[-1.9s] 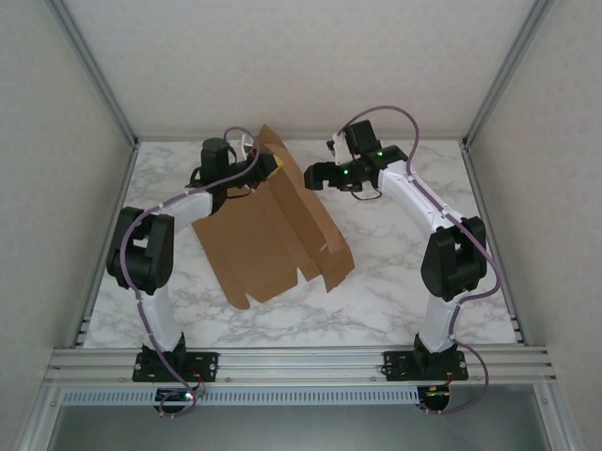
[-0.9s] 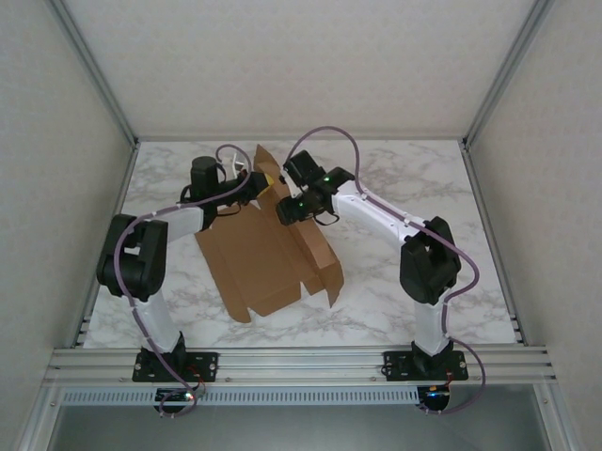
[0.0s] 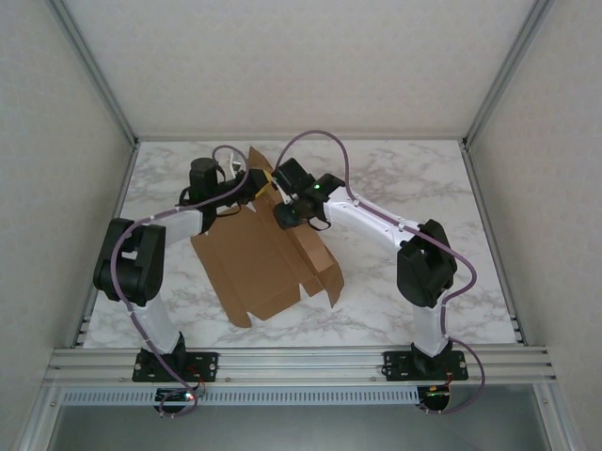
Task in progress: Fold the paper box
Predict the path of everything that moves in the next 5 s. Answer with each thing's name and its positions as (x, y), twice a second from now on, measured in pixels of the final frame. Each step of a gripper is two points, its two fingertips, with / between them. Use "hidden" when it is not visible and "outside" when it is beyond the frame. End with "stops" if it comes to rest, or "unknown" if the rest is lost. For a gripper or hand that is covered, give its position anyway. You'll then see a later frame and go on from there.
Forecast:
brown cardboard box: (264, 242) (268, 242) (276, 233) (274, 231) (273, 231) (275, 228) (286, 221) (290, 221) (289, 226) (287, 217) (286, 215)
robot's left gripper: (270, 183)/(272, 179) (273, 183)/(273, 183) (267, 175)/(267, 174) (261, 174)/(261, 174) (255, 177)/(255, 177) (244, 185)/(244, 185) (246, 197)/(246, 197) (248, 184)/(248, 184) (252, 181)/(252, 181) (249, 171)/(249, 171) (251, 164)/(251, 164)
robot's right gripper: (283, 218)/(296, 212) (281, 216)/(305, 204) (291, 210)/(294, 209) (271, 281)/(271, 281) (280, 288)/(280, 287) (293, 273)/(293, 273) (313, 260)/(313, 260) (316, 256)/(320, 255) (311, 251)/(311, 251) (305, 256)/(305, 256) (301, 251)/(301, 251)

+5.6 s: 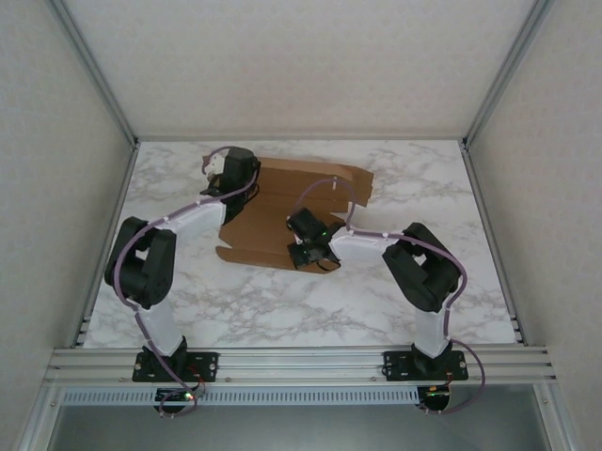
brown cardboard box: (285, 211) (283, 219) (282, 228) (280, 234) stops
robot's left gripper: (250, 162)/(250, 162) (244, 183)/(244, 183) stops
robot's right gripper: (299, 256)/(299, 256) (307, 275)/(307, 275) (308, 278)/(310, 278) (316, 226)/(332, 224) (331, 199)/(348, 203) (317, 192)/(334, 198) (316, 192)/(331, 198) (316, 189)/(317, 190) (321, 187)/(336, 194) (339, 231)/(345, 233) (339, 220)/(350, 223)

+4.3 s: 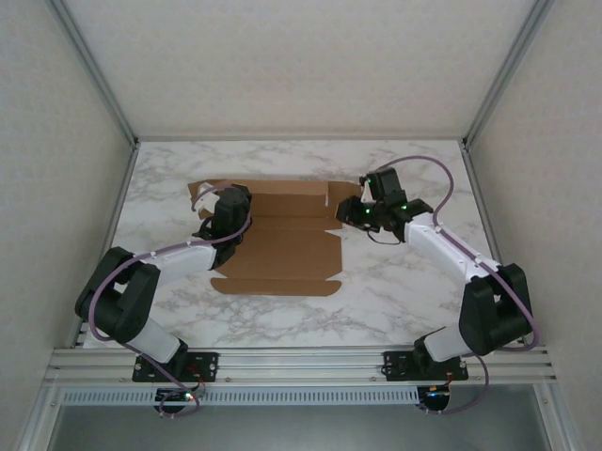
robot's right gripper: (339, 214)/(346, 217) (341, 229)/(347, 230) (334, 222)/(347, 226) (326, 217)/(338, 221) (316, 216)/(326, 221) (311, 218)/(322, 221) (339, 202)/(347, 203) (388, 195)/(392, 198) (350, 207)/(354, 208) (332, 214)/(340, 216) (330, 218)/(342, 217)

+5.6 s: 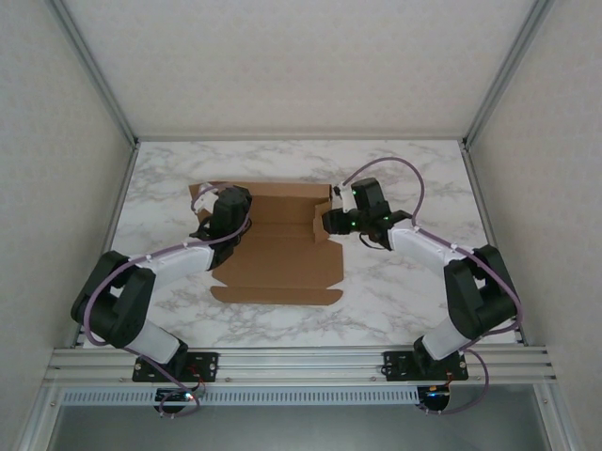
robot's right gripper: (325, 219)/(338, 216) (325, 214)/(338, 210) (324, 213)/(336, 209) (328, 210)/(334, 208) (333, 206)/(335, 205) (326, 206)/(343, 205) (327, 217)/(347, 214) (326, 220)/(350, 215) (333, 219)/(355, 213) (331, 227)/(348, 223) (333, 219)/(346, 216)

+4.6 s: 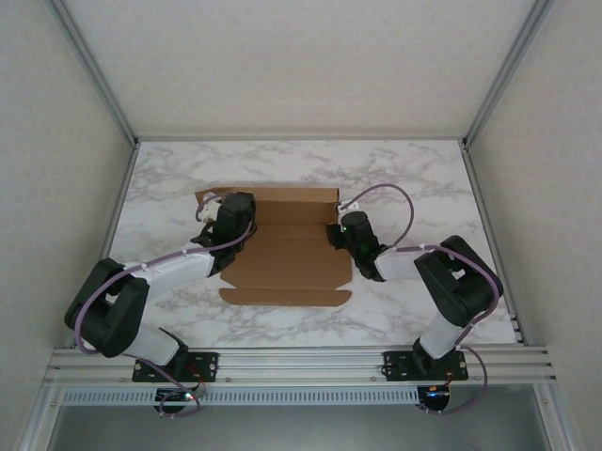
brown cardboard box: (281, 243) (281, 242) (283, 241) (284, 240) (284, 242) (284, 242) (285, 242) (288, 243) (294, 243) (307, 245) (308, 245)
robot's left gripper: (246, 196)/(246, 196) (246, 195)/(246, 195) (248, 196)/(248, 196) (248, 197)/(248, 196) (249, 197)/(249, 197) (249, 198)/(249, 197) (251, 197)/(251, 197) (251, 196)/(251, 196) (247, 213)/(252, 201) (233, 177)/(247, 169) (252, 197)/(265, 190)
robot's right gripper: (332, 224)/(348, 221) (333, 220)/(345, 217) (336, 219)/(341, 218) (334, 213)/(340, 212) (326, 213)/(347, 208) (320, 203)/(330, 213) (300, 196)/(304, 206) (296, 194)/(296, 196) (304, 199)/(305, 199) (320, 197)/(320, 197) (322, 199)/(322, 199)

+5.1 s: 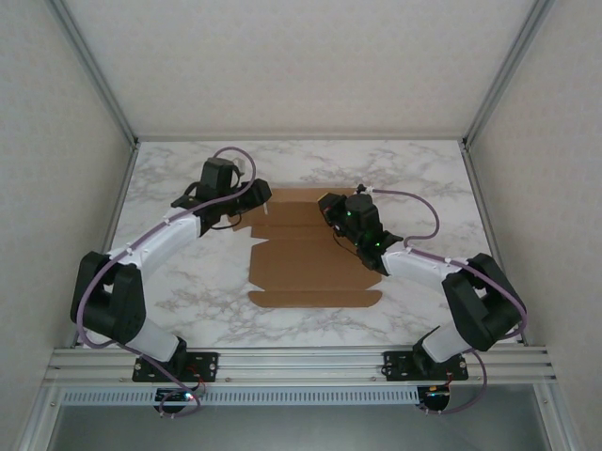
robot's left gripper: (255, 197)/(267, 191) (263, 201)/(269, 196) (253, 203)/(262, 195) (236, 219)/(242, 214) (242, 221)/(252, 215) (251, 232)/(262, 228) (256, 230)/(265, 225) (276, 228)/(283, 223) (280, 232)/(287, 228) (276, 230)/(285, 226) (258, 228)/(267, 225)

